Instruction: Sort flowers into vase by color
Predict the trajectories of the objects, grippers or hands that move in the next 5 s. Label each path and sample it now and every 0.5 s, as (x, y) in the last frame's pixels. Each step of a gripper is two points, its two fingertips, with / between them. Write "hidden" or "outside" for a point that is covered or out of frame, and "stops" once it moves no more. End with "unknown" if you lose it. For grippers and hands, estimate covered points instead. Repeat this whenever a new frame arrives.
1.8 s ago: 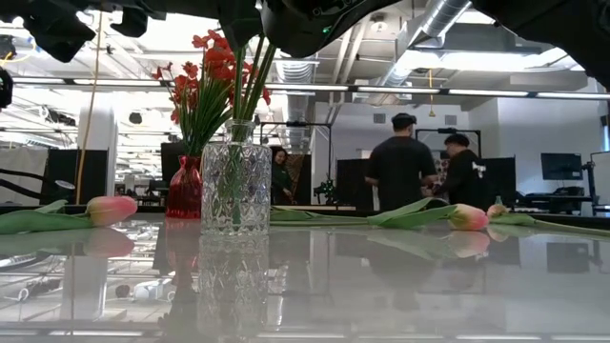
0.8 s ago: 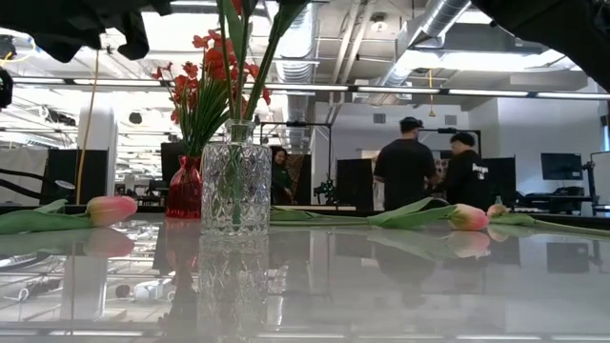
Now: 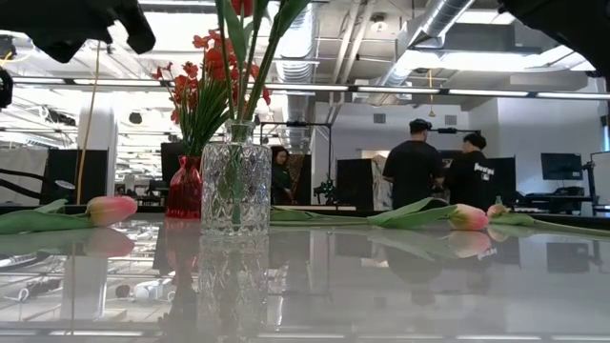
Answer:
pink tulip with green stem: (410, 217) (410, 217) (410, 217) (410, 217) (410, 217) (410, 217) (410, 217) (410, 217) (410, 217) (418, 202) (437, 153)
robot's left gripper: (84, 35)/(62, 17) (82, 35)/(61, 17) (79, 35)/(57, 16) (80, 35)/(57, 16) (81, 35)/(59, 17) (90, 36)/(72, 18) (98, 37)/(82, 20) stops
robot's right gripper: outside outside outside outside/(281, 46) (473, 84)/(458, 85) (410, 144)/(409, 150) (365, 196)/(362, 196) (348, 219)/(345, 218) (355, 232)/(353, 230) (366, 233)/(366, 233) (388, 156)/(388, 156)

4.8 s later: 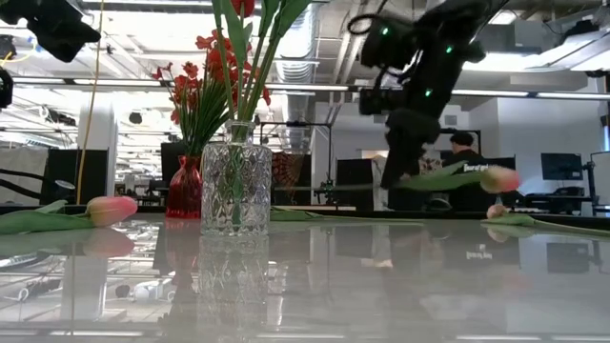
pink tulip with green stem: (431, 180) (446, 112) (440, 57) (420, 42) (396, 22) (384, 10) (381, 5) hidden hidden hidden hidden
robot's left gripper: (97, 37)/(81, 22) (98, 8)/outside outside outside outside outside outside outside outside outside outside
robot's right gripper: (383, 190)/(383, 190) (395, 109)/(395, 109) (395, 39)/(395, 39) (365, 3)/(366, 3) outside outside outside outside outside outside outside

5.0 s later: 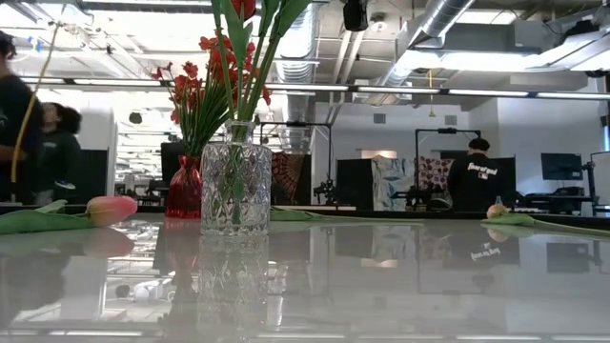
robot's right gripper: outside outside outside outside outside (347, 4)/(354, 5) (340, 21)/(347, 21) (339, 27)/(346, 27) stops

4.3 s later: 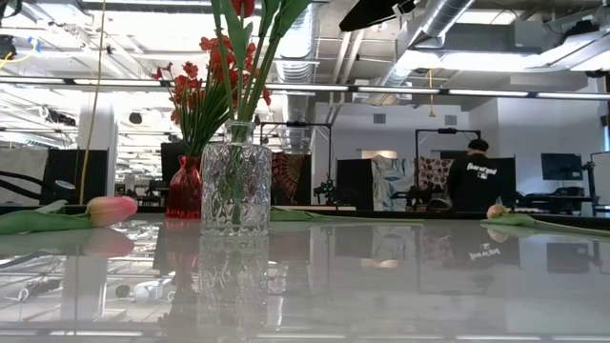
robot's right gripper: (340, 29)/(345, 30) (340, 29)/(345, 31) (340, 30)/(345, 32) (326, 6)/(330, 13) outside outside/(400, 1) outside outside outside outside outside

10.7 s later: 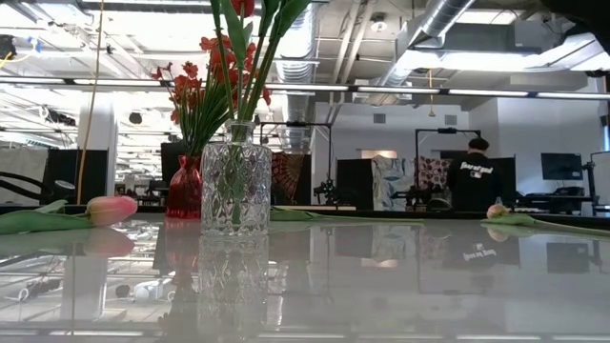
pink tulip with green stem: (264, 43) (264, 48) (265, 55) (267, 61) stops

